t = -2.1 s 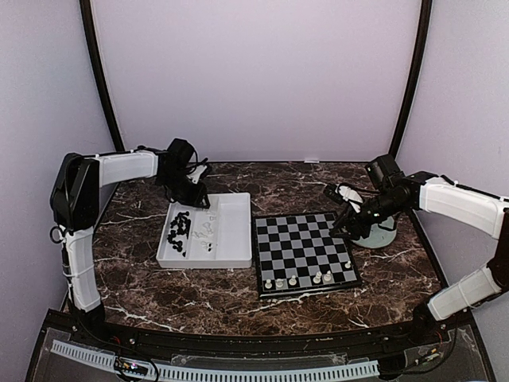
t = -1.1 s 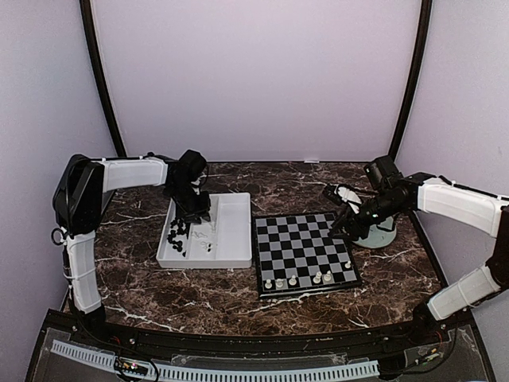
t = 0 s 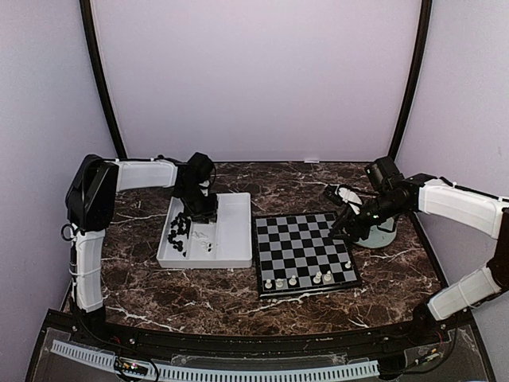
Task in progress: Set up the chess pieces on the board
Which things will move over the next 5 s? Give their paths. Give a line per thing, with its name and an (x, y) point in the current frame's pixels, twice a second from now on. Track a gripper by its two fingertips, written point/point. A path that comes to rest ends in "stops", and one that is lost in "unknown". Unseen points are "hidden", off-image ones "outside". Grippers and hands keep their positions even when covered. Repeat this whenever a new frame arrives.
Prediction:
tall white chess piece: hidden hidden hidden (219, 192) (232, 196) (237, 203) hidden hidden hidden (269, 189) (273, 183)
robot's left gripper: (209, 222)/(217, 221) (211, 223)/(217, 222) (209, 220)/(213, 220) (216, 197)/(218, 197) (229, 205)/(230, 205) (233, 215)/(234, 214) (234, 216)/(236, 215) (235, 216)/(237, 215) (231, 206)/(235, 205) (221, 169)/(228, 172) (258, 168)/(265, 171)
robot's right gripper: (330, 236)/(334, 227) (330, 236)/(334, 227) (328, 232)/(332, 224) (297, 198)/(300, 191) (256, 185)/(254, 167) (249, 207)/(242, 189) (246, 218)/(237, 200) (243, 214)/(239, 207) (251, 219)/(249, 212) (274, 199)/(274, 196) (273, 195)/(272, 193)

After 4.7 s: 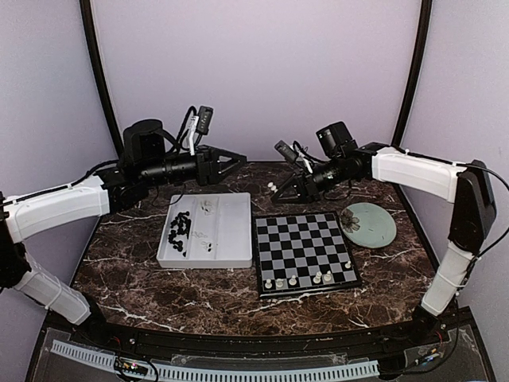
tall white chess piece: (273, 187) (273, 180) (272, 180) (272, 181) (271, 181) (271, 191) (285, 200) (307, 249) (307, 268) (306, 277) (305, 277)
robot's left gripper: (239, 158)/(246, 161) (265, 169)/(272, 171) (274, 178)/(278, 179) (273, 179)/(277, 180) (273, 180)/(276, 181) (269, 184)/(271, 185) (281, 190)/(284, 192) (310, 242)/(312, 246) (310, 263)/(311, 266) (309, 273)/(310, 276) (308, 270)/(309, 274)
robot's right gripper: (273, 200)/(273, 198) (272, 193)/(272, 192) (272, 193)/(272, 192) (272, 195)/(272, 194) (273, 195)/(273, 194) (297, 185)/(295, 181) (353, 184)/(355, 181) (355, 212)/(360, 206) stops

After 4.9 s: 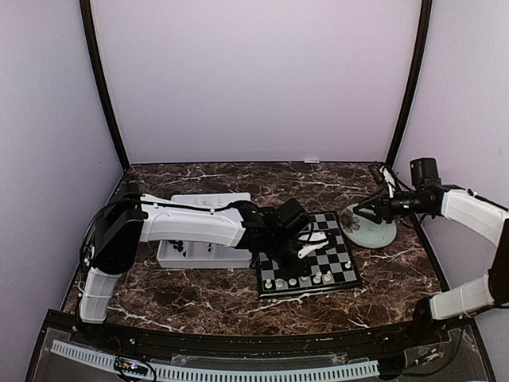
robot's left gripper: (308, 271)/(309, 275) (309, 270)/(310, 273) (308, 275)/(309, 279) (306, 273)/(309, 282) (286, 221)/(292, 230) (212, 213)/(219, 215) (204, 223)/(211, 226) (199, 226)/(204, 234) (199, 234)/(202, 240) (201, 237)/(203, 240) (220, 182)/(223, 184)
robot's right gripper: (355, 210)/(360, 204) (355, 211)/(360, 204) (355, 211)/(360, 204) (355, 211)/(360, 204) (354, 211)/(360, 205) (354, 212)/(359, 206) (353, 213)/(359, 207) (353, 214)/(358, 207) (353, 215)/(358, 208) (353, 214)/(357, 208) (318, 183)/(321, 178)

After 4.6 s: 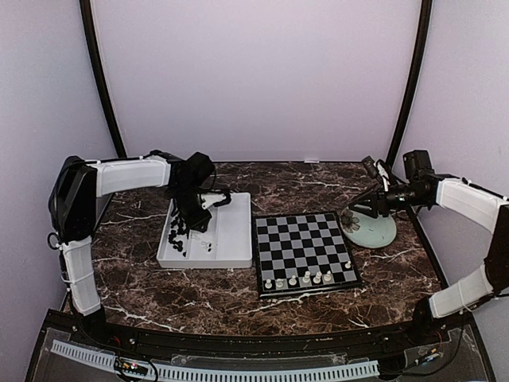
white chess pawn: hidden hidden hidden (256, 189) (256, 188) (255, 187) (257, 187) (281, 204) (322, 239) (328, 251) (334, 263)
robot's left gripper: (202, 227)/(205, 230) (230, 185)/(232, 187) (251, 190)/(253, 191) (254, 193)/(256, 195) (254, 191)/(256, 193) (254, 190)/(256, 191) (252, 189)/(257, 191) (227, 192)/(236, 200) (212, 188)/(222, 193) stops
robot's right gripper: (349, 206)/(353, 200) (297, 177)/(300, 174) (258, 178)/(260, 176) (252, 184)/(254, 182) (252, 186)/(254, 183) (253, 186)/(255, 184) (254, 184)/(255, 183) (282, 192)/(283, 190) (331, 243)/(332, 241) (338, 266)/(338, 263) (334, 264)/(335, 261)

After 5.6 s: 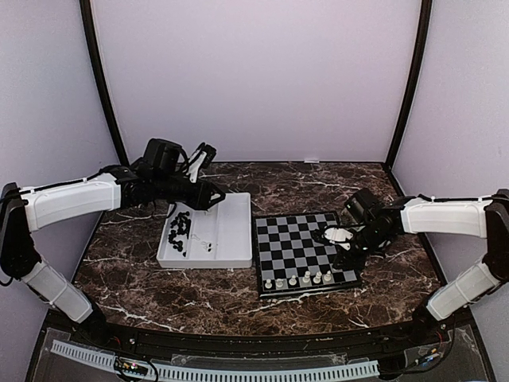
white chess rook: (209, 247) (209, 247) (209, 247) (209, 247) (209, 247) (209, 247) hidden hidden hidden hidden (226, 190)
robot's left gripper: (214, 192)/(224, 197) (208, 195)/(218, 198) (202, 220)/(209, 224) (196, 236)/(204, 238) (199, 239)/(209, 237) (203, 247)/(213, 244) (207, 241)/(214, 240) (204, 234)/(210, 234) (200, 226)/(205, 226) (206, 185)/(211, 187) (224, 194)/(227, 198)
robot's right gripper: (334, 267)/(336, 262) (332, 252)/(335, 242) (330, 248)/(334, 239) (330, 250)/(333, 241) (329, 250)/(333, 241) (330, 251)/(333, 242) (330, 251)/(333, 242) (329, 252)/(333, 244) (322, 240)/(325, 232) (275, 191)/(278, 188) (244, 187)/(245, 189)

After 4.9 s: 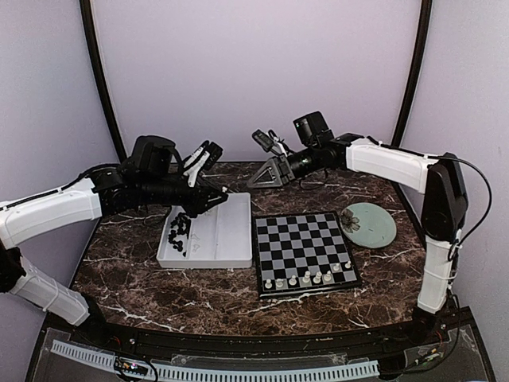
white chess rook: (224, 189) (234, 192) (236, 193) (235, 193) (280, 205) (338, 250) (353, 267) (352, 273) stops
robot's left gripper: (222, 193)/(226, 197) (232, 196)/(236, 200) (234, 196)/(238, 200) (232, 194)/(239, 202) (214, 181)/(224, 191) (221, 184)/(232, 192) (223, 181)/(234, 188) (221, 180)/(232, 186) (220, 180)/(232, 186) (221, 180)/(232, 186) (196, 200)/(207, 201)
robot's right gripper: (248, 186)/(249, 187) (237, 192)/(237, 195) (235, 193)/(236, 195) (237, 193)/(237, 194) (283, 193)/(283, 192) (342, 249)/(343, 247) (355, 265)/(355, 261) (352, 273)/(353, 269) (350, 274)/(351, 269) (351, 275)/(352, 267) (346, 253)/(347, 243)

